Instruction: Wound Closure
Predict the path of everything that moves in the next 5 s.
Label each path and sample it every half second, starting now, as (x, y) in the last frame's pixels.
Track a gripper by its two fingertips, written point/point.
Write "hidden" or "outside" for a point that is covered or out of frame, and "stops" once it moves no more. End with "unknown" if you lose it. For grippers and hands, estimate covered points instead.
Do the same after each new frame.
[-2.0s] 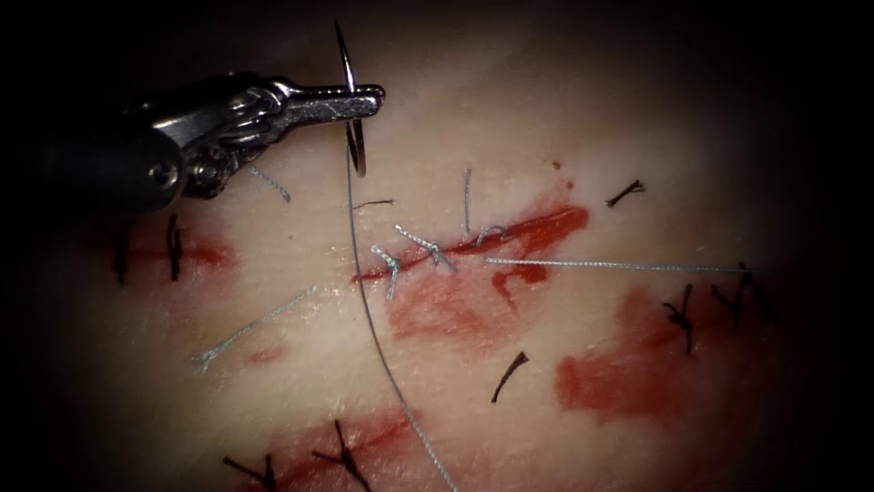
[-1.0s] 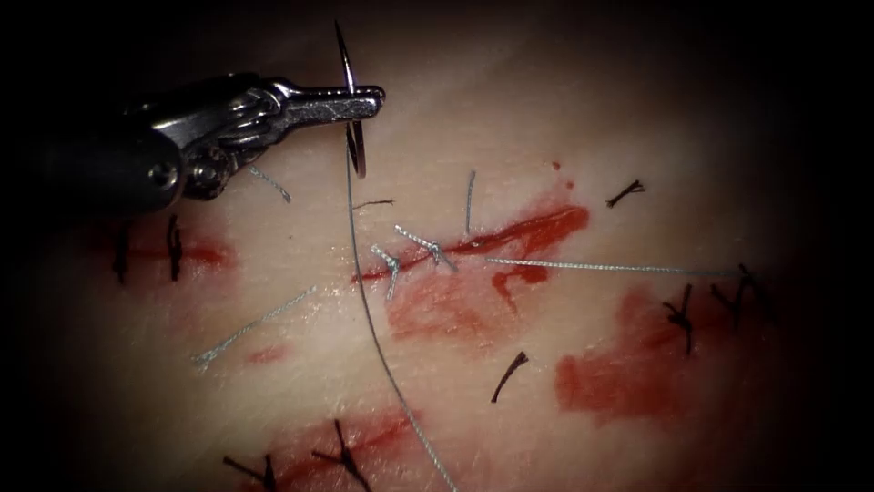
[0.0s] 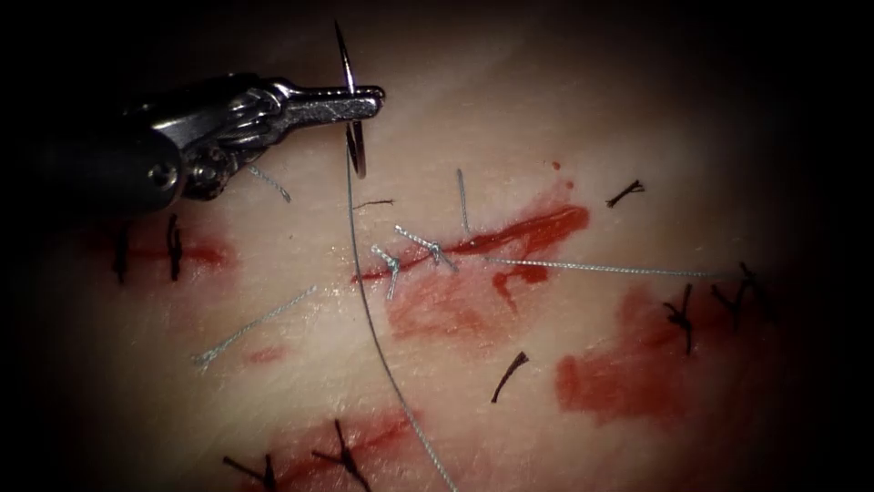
curved suture needle: (352, 102) (352, 102) (392, 159) (299, 157) (270, 194) (266, 246) hidden hidden hidden hidden (266, 246)
long light blue suture thread: (464, 282) (467, 294) (476, 283) (456, 280) (455, 277) (462, 273) (462, 273) (462, 273) (456, 253) (449, 227) (448, 211)
left gripper: (384, 93)/(380, 107) (384, 93)/(380, 107) (437, 196)/(433, 218) (350, 207)/(346, 228) (506, 221)/(505, 271) (732, 242)/(735, 329) outside outside outside outside (470, 32)/(474, 43)
right gripper: outside outside outside (665, 178)/(673, 145) outside outside outside outside outside outside (562, 235)/(564, 225)

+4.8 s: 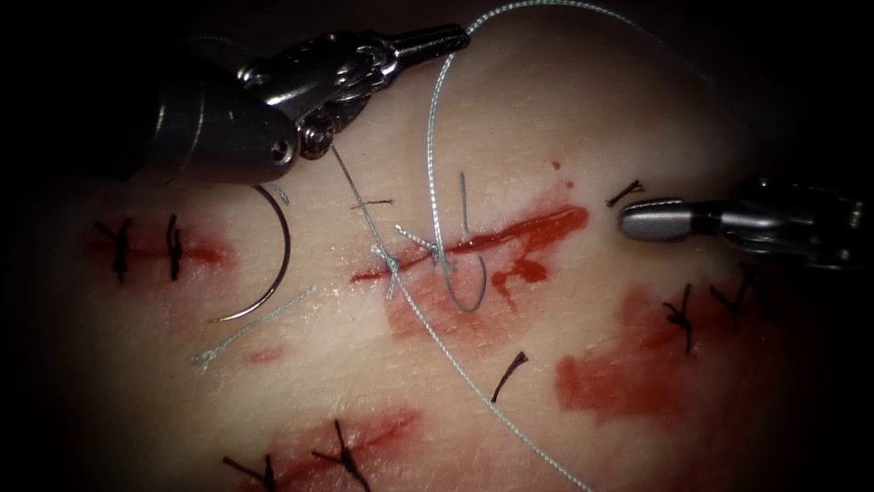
long light blue suture thread: (445, 212) (451, 209) (462, 218) (465, 227) (462, 229) (466, 225) stops
left gripper: (464, 30)/(468, 41) (478, 36)/(483, 47) (470, 83)/(476, 95) (459, 126)/(465, 139) (464, 143)/(467, 156) (494, 142)/(497, 156) (469, 131)/(472, 144) (447, 138)/(450, 149) (440, 145)/(443, 156) (442, 149)/(444, 161) (445, 155)/(448, 167)
right gripper: (619, 224)/(621, 215) (476, 251)/(479, 241) (423, 199)/(429, 190) (440, 147)/(448, 138) (453, 144)/(462, 135) (431, 197)/(434, 186) (420, 247)/(421, 237) (423, 193)/(429, 184) (442, 154)/(451, 145) (470, 142)/(480, 134) (490, 135)/(501, 127)

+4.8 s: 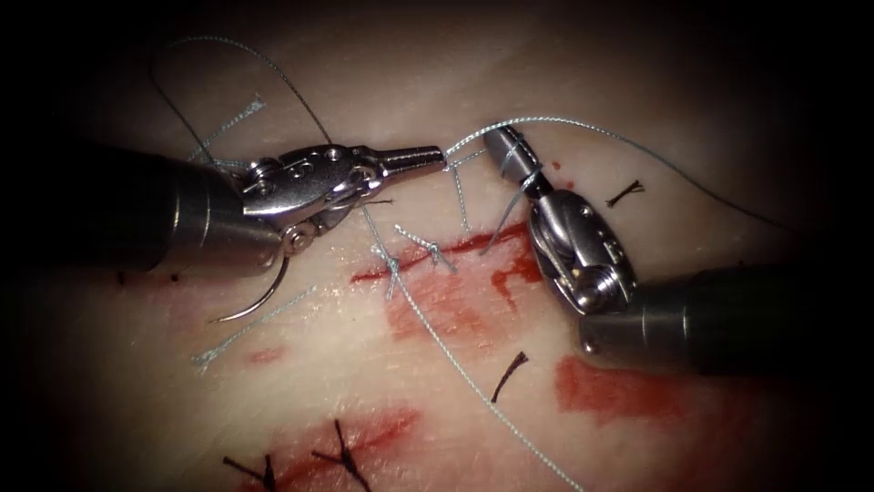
left gripper: (442, 152)/(445, 164) (450, 159)/(453, 172) (472, 161)/(475, 175) (478, 138)/(482, 151) (469, 149)/(472, 161) (458, 168)/(461, 180) (453, 163)/(456, 176) (453, 159)/(456, 171) (460, 180)/(462, 193) (466, 205)/(466, 217) (467, 204)/(467, 217)
right gripper: (486, 135)/(497, 127) (496, 134)/(506, 127) (494, 139)/(505, 131) (442, 201)/(447, 191) (417, 199)/(423, 190) (441, 146)/(451, 140) (460, 133)/(471, 126) (465, 144)/(476, 136) (482, 137)/(493, 130) (472, 161)/(481, 152) (468, 190)/(477, 178)

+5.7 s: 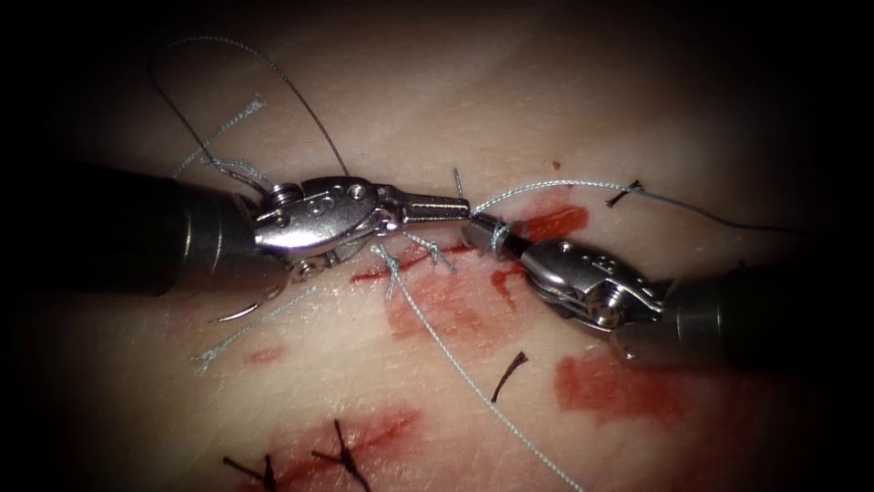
long light blue suture thread: (462, 239) (462, 239) (459, 238) (459, 236) (458, 224) (454, 196) (456, 195) stops
black thread scrap: (509, 376) (509, 376) (509, 376) (509, 376) (510, 374) (515, 368) (515, 368) (515, 365) (514, 358) stops
left gripper: (468, 204)/(468, 216) (468, 207)/(468, 219) (472, 212)/(471, 224) (473, 210)/(472, 222) (447, 157)/(447, 169) (384, 52)/(386, 63) (389, 44)/(393, 55) (392, 23)/(396, 32) (393, 7)/(396, 9) (387, 0)/(389, 0) (375, 0)/(378, 0)
right gripper: (462, 230)/(471, 215) (462, 227)/(469, 202) (445, 208)/(460, 186) (441, 196)/(455, 175) (466, 194)/(470, 180) (480, 228)/(486, 217) (497, 254)/(502, 243) (506, 280)/(510, 268) (502, 305)/(504, 293) (497, 316)/(499, 305) (492, 318)/(494, 306)

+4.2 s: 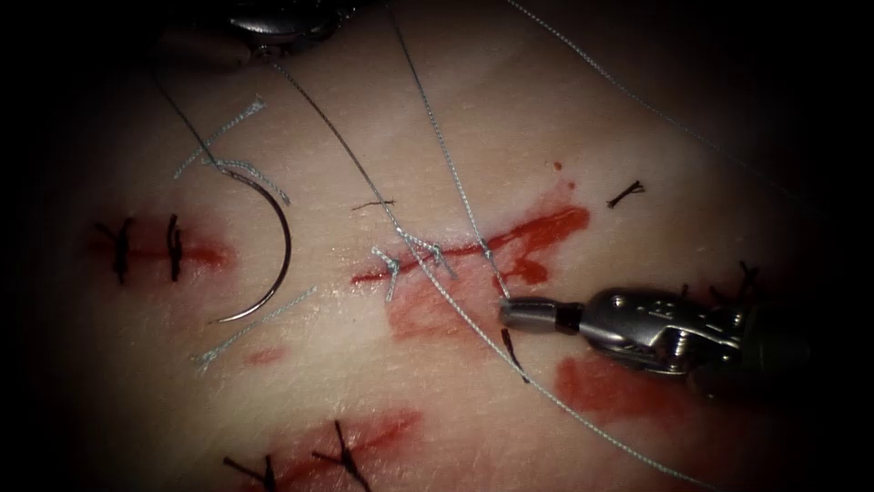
long light blue suture thread: (462, 194) (462, 196) (462, 198) (462, 198) (462, 198) (462, 198) (467, 198) (470, 201) (470, 204) (466, 209) (466, 217)
left gripper: (393, 0)/(396, 0) (382, 0)/(385, 0) (371, 0)/(374, 0) (366, 0)/(369, 2) (363, 0)/(366, 4) (457, 4)/(462, 15) (473, 3)/(478, 7) (466, 45)/(472, 56) (445, 79)/(451, 94) (402, 104)/(408, 116) (404, 139)/(409, 150)
right gripper: (500, 316)/(501, 303) (495, 317)/(497, 305) (490, 318)/(492, 307) (491, 324)/(493, 313) (493, 331)/(496, 320) (518, 301)/(533, 239) (449, 192)/(454, 181) (436, 140)/(444, 131) (431, 110)/(441, 102) (437, 113)/(446, 104) (427, 121)/(434, 112)

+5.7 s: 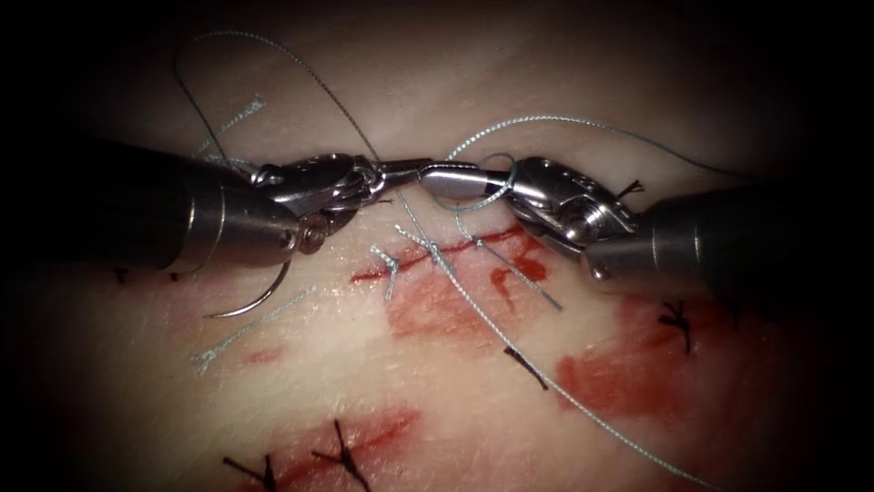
long light blue suture thread: (471, 227) (475, 232) (478, 236) (481, 239) (481, 239) (481, 239) (483, 240) (479, 245) (471, 251) (463, 258) (477, 276)
left gripper: (438, 161)/(441, 174) (461, 167)/(464, 179) (484, 172)/(486, 184) (500, 172)/(503, 184) (501, 170)/(503, 183) (501, 170)/(504, 183) (502, 173)/(504, 185) (501, 211)/(502, 224) (499, 274)/(498, 287) (496, 337)/(494, 351) (543, 438)/(538, 452)
right gripper: (421, 179)/(423, 168) (450, 214)/(451, 203) (479, 248)/(478, 239) (503, 279)/(499, 269) (514, 279)/(508, 266) (519, 282)/(515, 260) (516, 288)/(520, 251) (509, 272)/(515, 235) (500, 240)/(503, 215) (491, 207)/(491, 194) (482, 190)/(483, 178)

